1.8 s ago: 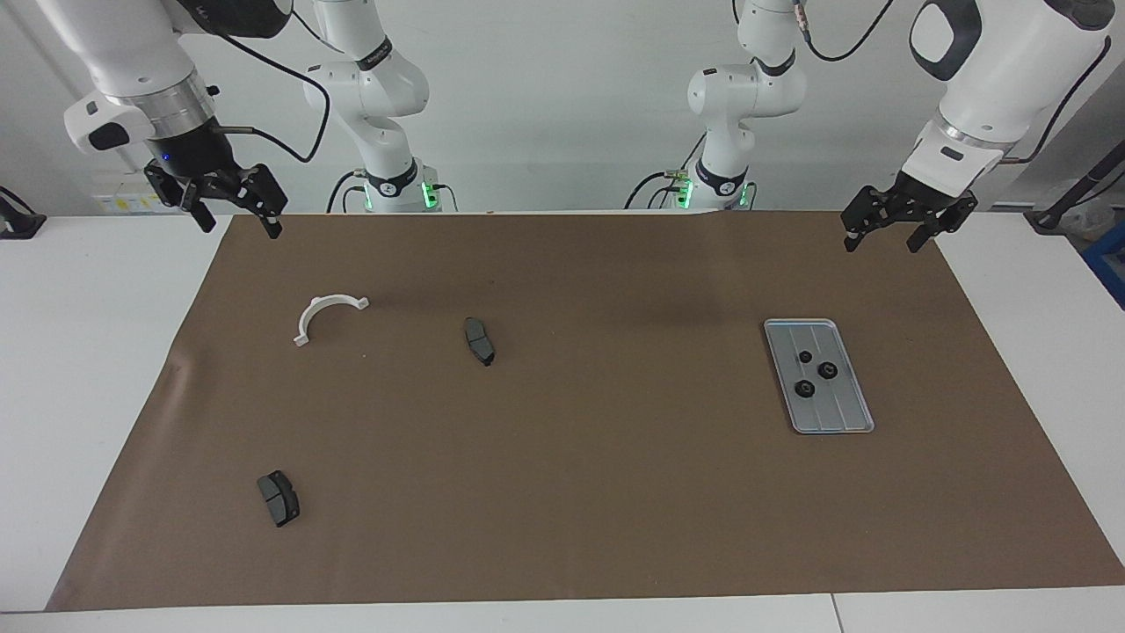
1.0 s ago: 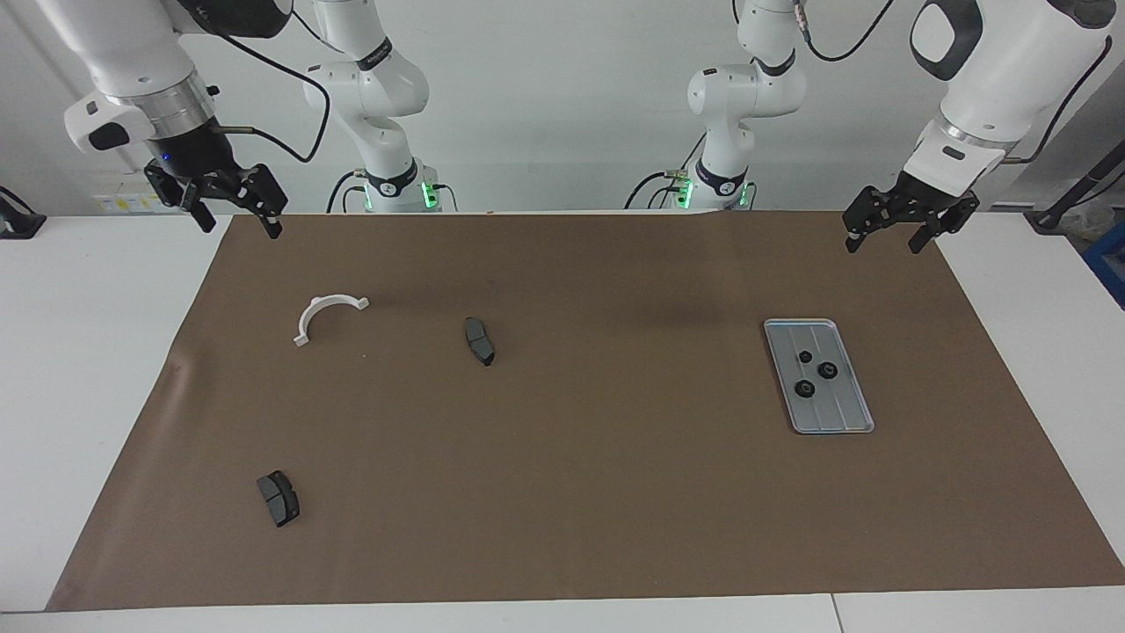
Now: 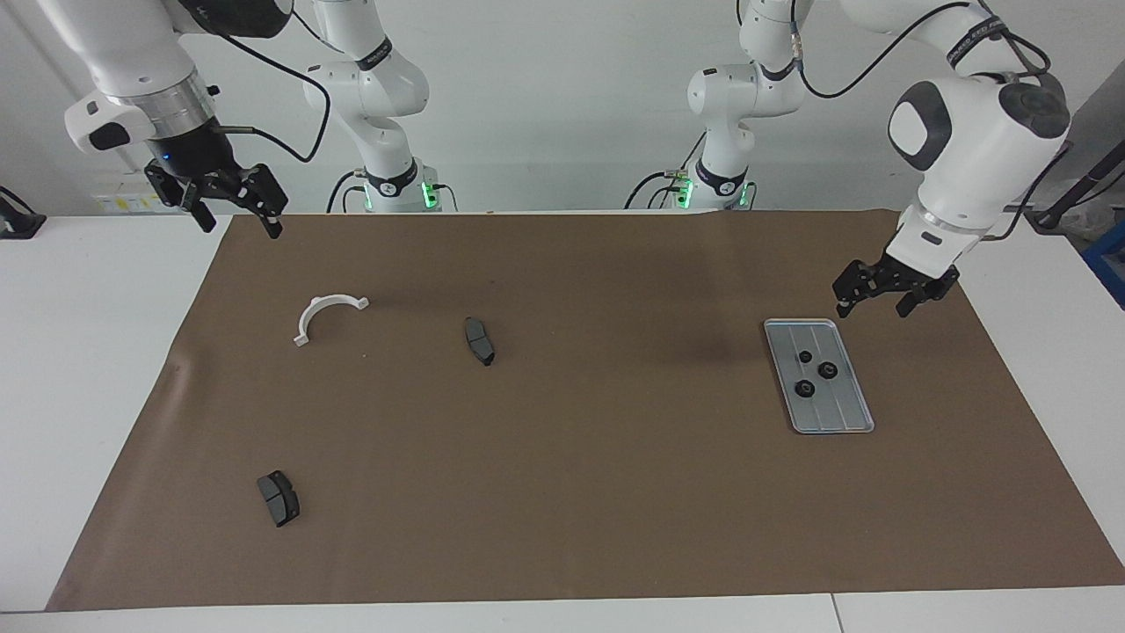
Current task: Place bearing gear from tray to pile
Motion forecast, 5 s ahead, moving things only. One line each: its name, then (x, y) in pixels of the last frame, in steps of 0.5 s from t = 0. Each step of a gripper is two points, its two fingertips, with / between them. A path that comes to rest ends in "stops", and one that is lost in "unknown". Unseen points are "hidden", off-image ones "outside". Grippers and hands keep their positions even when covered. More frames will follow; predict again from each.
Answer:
black bearing gear: (803, 389) (803, 389) (803, 389) (803, 389) (803, 389) (803, 389) (807, 397) (716, 382) (603, 360) (584, 359) (584, 360)
robot's left gripper: (846, 313)/(901, 312) (824, 350)/(875, 348) (811, 375)/(859, 373) (800, 390)/(839, 387) (792, 387)/(825, 384) (798, 387)/(816, 385) (806, 394)/(823, 393) (709, 395)/(725, 391) (587, 357)/(603, 353) (568, 364)/(606, 356) (734, 387)/(777, 371)
robot's right gripper: (212, 228)/(274, 234) (212, 228)/(274, 234) (212, 228)/(274, 234) (213, 228)/(274, 234) (213, 228)/(274, 234) (213, 228)/(275, 234) (213, 228)/(275, 234) (215, 229)/(277, 234) (248, 271)/(309, 274) (295, 325)/(353, 325) (401, 349)/(455, 348)

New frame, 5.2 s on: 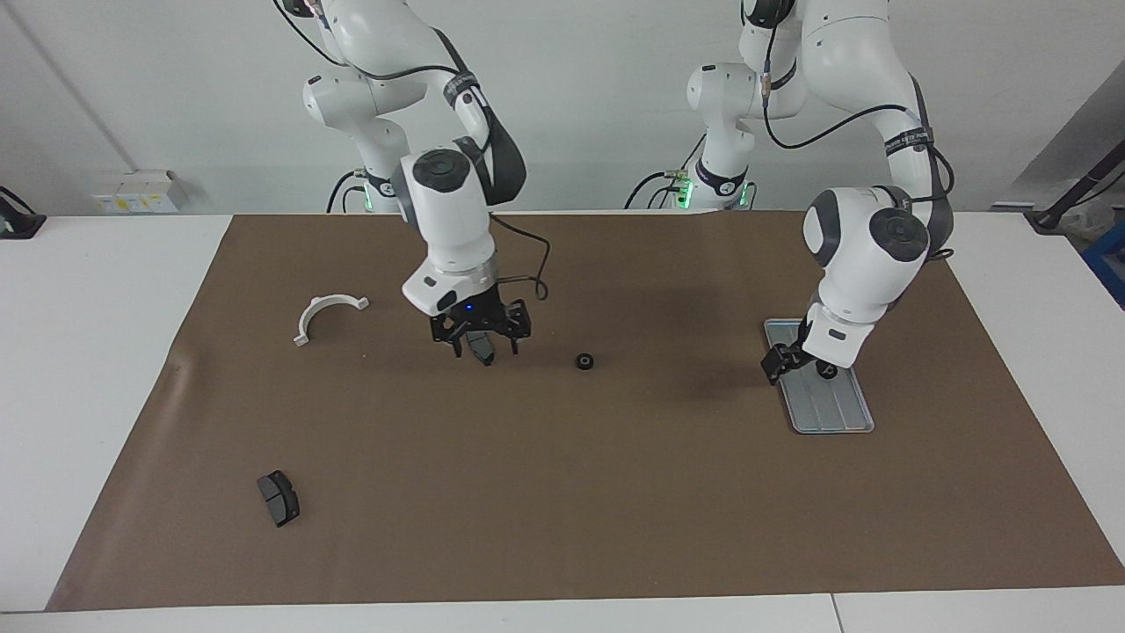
black bearing gear: (584, 360) (584, 360) (584, 360) (581, 361) (573, 362) (460, 371) (339, 394) (319, 416) (327, 422) stops
black bearing gear: (826, 369) (826, 369) (825, 370) (824, 373) (833, 380) (755, 382) (641, 365) (596, 373) stops
robot's left gripper: (776, 381)/(821, 369) (806, 375)/(848, 365) (804, 375)/(841, 365) (814, 374)/(829, 370) (825, 380)/(841, 376) (761, 387)/(777, 381) (620, 361)/(637, 358) (587, 368)/(620, 363) (708, 380)/(751, 365) (789, 366)/(836, 360) (783, 355)/(817, 352)
robot's right gripper: (463, 354)/(515, 351) (559, 349)/(605, 345) (560, 365)/(605, 361) (575, 364)/(599, 361) (572, 364)/(589, 363) (456, 367)/(477, 367) (312, 398)/(333, 397) (309, 416)/(329, 415) (307, 421)/(342, 418) (397, 394)/(449, 393) (520, 355)/(570, 350)

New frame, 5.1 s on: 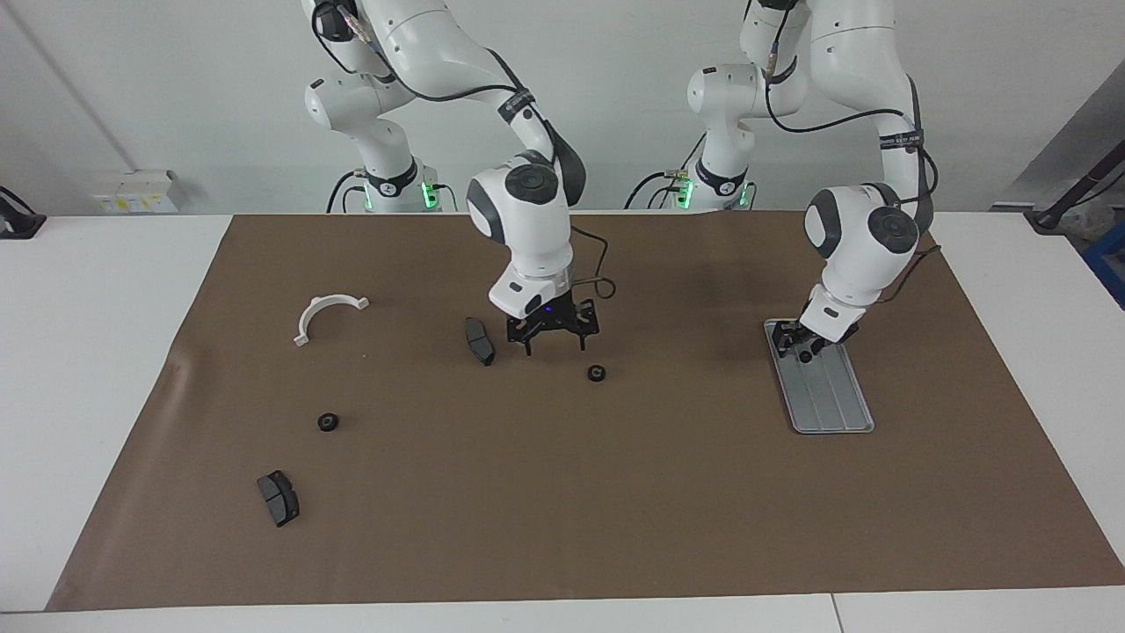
black bearing gear: (596, 373) (596, 373) (596, 373) (596, 373) (596, 373) (583, 378) (458, 399) (375, 406) (380, 397) stops
small black bearing gear: (805, 357) (805, 357) (805, 357) (805, 361) (778, 366) (708, 367) (670, 364) (608, 369) stops
robot's left gripper: (783, 355)/(815, 352) (791, 359)/(814, 356) (797, 364)/(817, 362) (801, 364)/(812, 363) (792, 370)/(804, 368) (703, 373)/(714, 370) (668, 370)/(679, 367) (600, 371)/(616, 370) (613, 384)/(660, 377) (807, 371)/(856, 359) (864, 306)/(920, 297)
robot's right gripper: (530, 353)/(579, 349) (570, 367)/(615, 362) (573, 373)/(612, 368) (581, 377)/(606, 374) (587, 380)/(604, 377) (575, 387)/(592, 384) (451, 405)/(471, 403) (364, 412)/(384, 409) (370, 399)/(392, 396) (392, 388)/(443, 388) (503, 368)/(553, 366)

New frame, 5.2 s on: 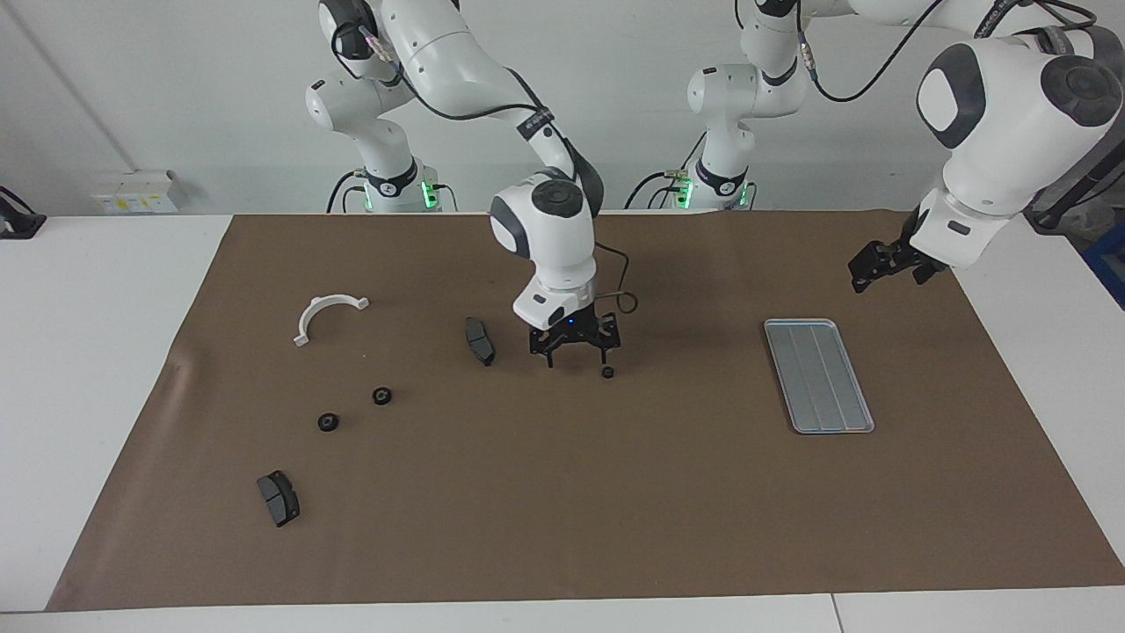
small black bearing gear: (606, 371) (606, 371) (606, 371) (606, 371) (606, 371) (599, 373) (510, 400) (380, 431) (366, 441) (370, 449) (371, 450)
robot's left gripper: (861, 287)/(918, 278) (854, 259)/(912, 255) stops
robot's right gripper: (550, 365)/(599, 362) (578, 371)/(624, 365) (591, 370)/(620, 365) (592, 379)/(622, 373) (601, 379)/(615, 376) (599, 377)/(611, 375) (511, 405)/(525, 404) (363, 438)/(378, 436) (358, 444)/(372, 442) (359, 456)/(382, 452) (313, 442)/(370, 436)

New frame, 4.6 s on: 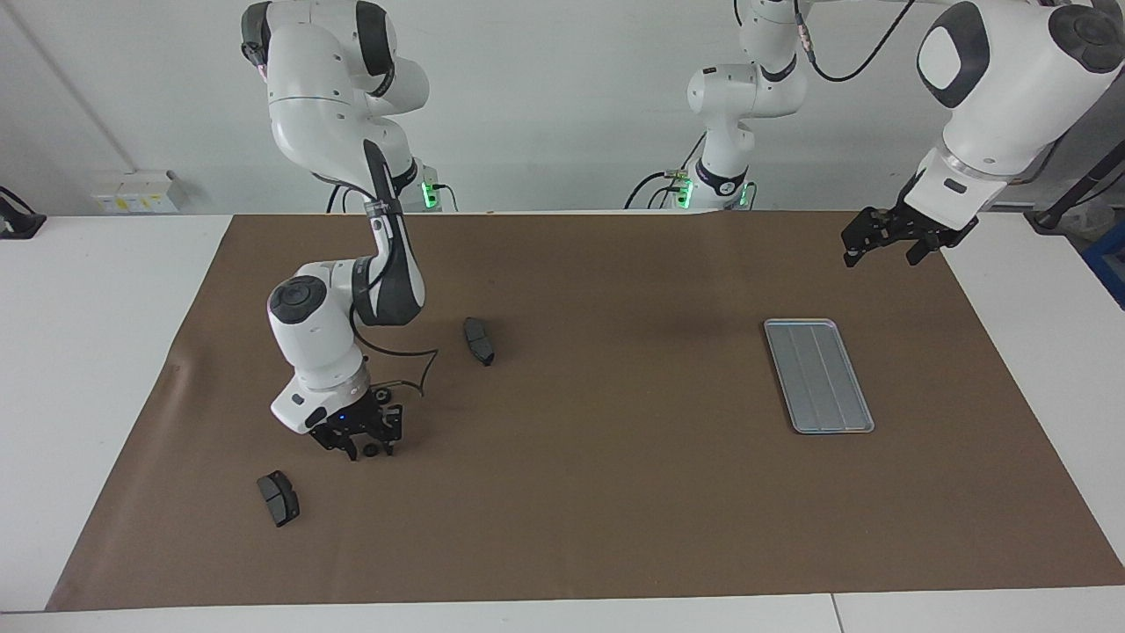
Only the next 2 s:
robot's right gripper: (354, 457)/(388, 452) (295, 424)/(354, 419) (229, 303)/(289, 303) (209, 226)/(268, 229) (210, 226)/(274, 227)

